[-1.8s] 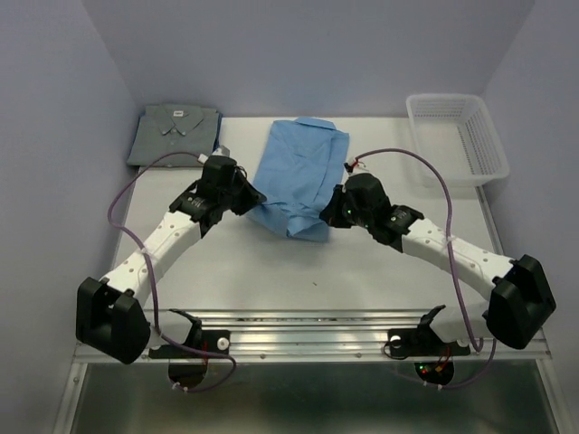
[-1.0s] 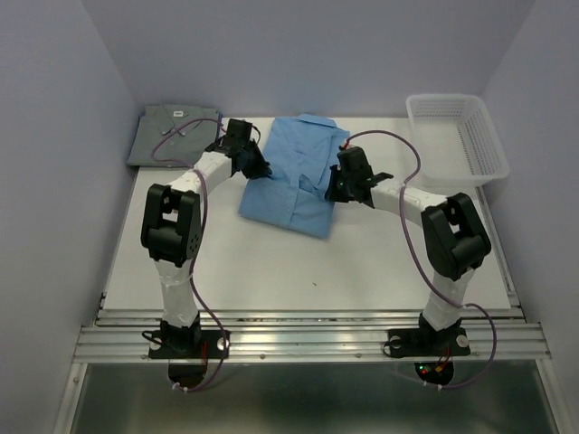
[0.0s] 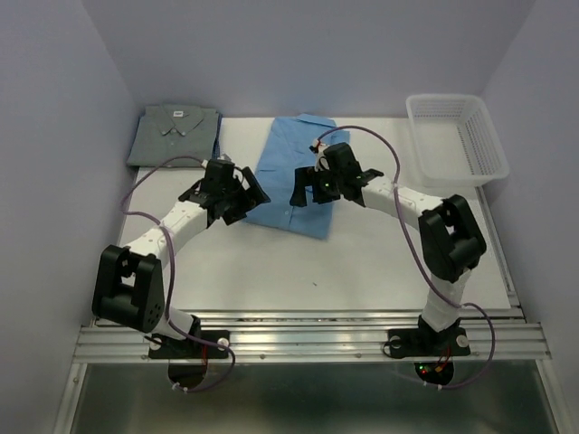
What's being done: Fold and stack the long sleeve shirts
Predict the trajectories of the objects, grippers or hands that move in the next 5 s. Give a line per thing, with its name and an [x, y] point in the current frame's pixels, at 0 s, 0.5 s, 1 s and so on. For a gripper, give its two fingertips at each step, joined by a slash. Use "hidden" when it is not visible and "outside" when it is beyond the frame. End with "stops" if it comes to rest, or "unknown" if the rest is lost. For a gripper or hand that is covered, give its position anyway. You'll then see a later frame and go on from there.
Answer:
light blue shirt: [296, 177] [296, 177] [299, 175] [299, 192] [291, 226] [291, 234] [289, 232] [288, 222] [284, 215] [283, 211] [282, 207]
robot's left gripper: [247, 215]/[270, 200] [267, 232]/[286, 216] [285, 224]/[286, 223] [286, 241]/[286, 241] [268, 252]/[268, 252] [261, 249]/[261, 249] [260, 244]/[260, 244] [269, 225]/[269, 225] [281, 193]/[281, 193] [297, 179]/[297, 179] [287, 170]/[310, 157]
robot's right gripper: [290, 203]/[312, 198] [298, 181]/[319, 180] [314, 168]/[339, 165] [317, 201]/[340, 194] [288, 231]/[289, 230] [274, 273]/[275, 272] [323, 208]/[327, 207] [338, 217]/[339, 217] [331, 214]/[332, 214] [330, 214]/[330, 214] [336, 215]/[345, 214]

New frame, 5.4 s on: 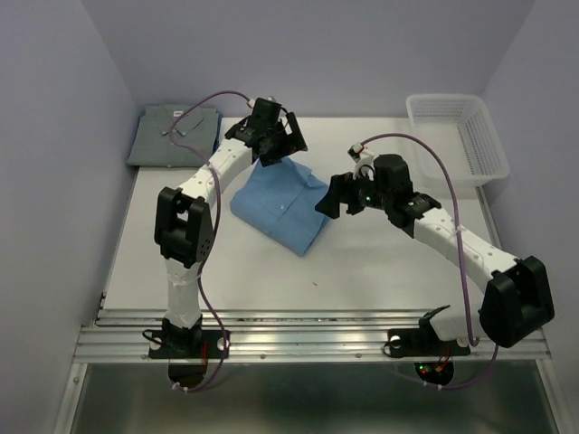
light blue shirt: [280, 204] [284, 202] [296, 199] [299, 211] [299, 211] [299, 211] [291, 213] [269, 207] [272, 214] [298, 216] [307, 216]
robot's left gripper: [281, 160]/[306, 149] [277, 167]/[299, 157] [270, 176]/[291, 165] [251, 176]/[276, 163] [194, 215]/[217, 194] [196, 241]/[218, 219] [194, 242]/[216, 220] [178, 216]/[201, 193] [175, 211]/[199, 188] [203, 217]/[226, 198] [233, 226]/[256, 212]
robot's right gripper: [314, 208]/[334, 200] [301, 203]/[322, 199] [315, 188]/[336, 189] [313, 183]/[336, 176] [255, 214]/[279, 198] [256, 225]/[279, 209] [265, 216]/[268, 214] [233, 189]/[235, 188] [287, 194]/[288, 196] [326, 185]/[334, 200] [345, 169]/[370, 173]

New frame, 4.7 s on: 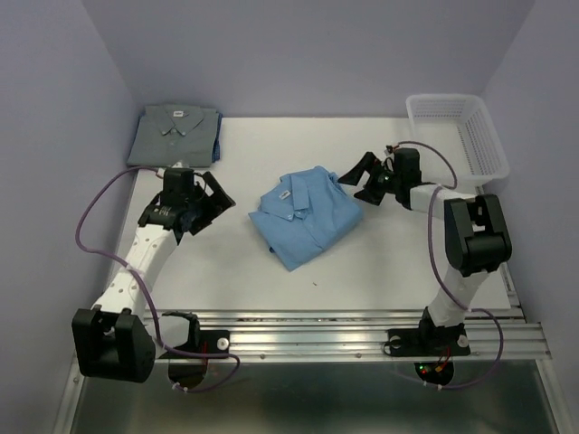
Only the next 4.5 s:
light blue shirt: [307, 216] [309, 215] [313, 212] [313, 205] [316, 203] [316, 203] [332, 199] [345, 193] [260, 163] [178, 118]
robot's left gripper: [211, 221]/[234, 203] [251, 225]/[266, 217] [268, 207]/[268, 207] [271, 190]/[271, 190] [260, 192]/[282, 184] [272, 205]/[296, 200] [293, 199]/[310, 196] [313, 188]/[313, 188] [240, 133]/[240, 133] [154, 87]/[154, 87]
robot's right gripper: [337, 182]/[351, 195] [326, 183]/[350, 181] [335, 185]/[335, 185] [348, 183]/[348, 183] [348, 192]/[357, 192] [350, 184]/[378, 186] [359, 180]/[388, 183] [373, 178]/[405, 182] [385, 177]/[418, 182] [392, 177]/[425, 182]

